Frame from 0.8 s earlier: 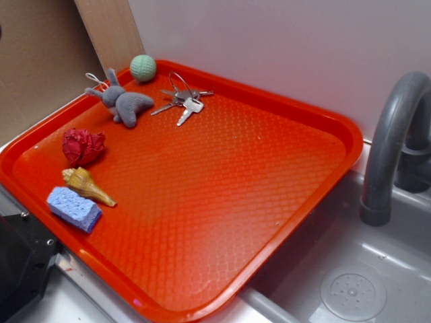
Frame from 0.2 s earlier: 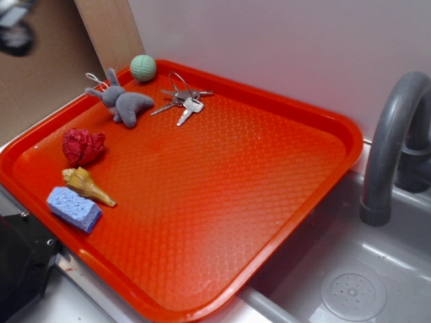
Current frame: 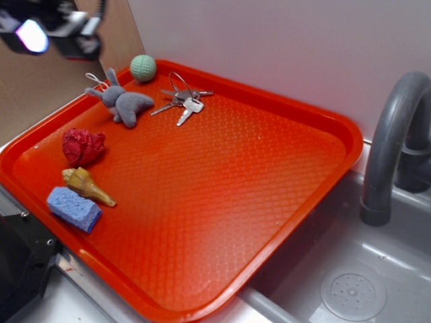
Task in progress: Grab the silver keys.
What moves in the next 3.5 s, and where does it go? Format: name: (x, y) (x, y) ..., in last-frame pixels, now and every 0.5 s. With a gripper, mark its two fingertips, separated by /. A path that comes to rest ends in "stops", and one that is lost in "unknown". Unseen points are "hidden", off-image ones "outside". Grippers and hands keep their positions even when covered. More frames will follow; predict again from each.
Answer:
robot's right gripper: (45, 51)/(85, 55) (96, 87)/(143, 72) (138, 81)/(185, 61) (162, 78)/(206, 60) (143, 84)/(186, 69) (152, 93)/(192, 79) (168, 96)/(186, 90) (170, 86)/(182, 82)

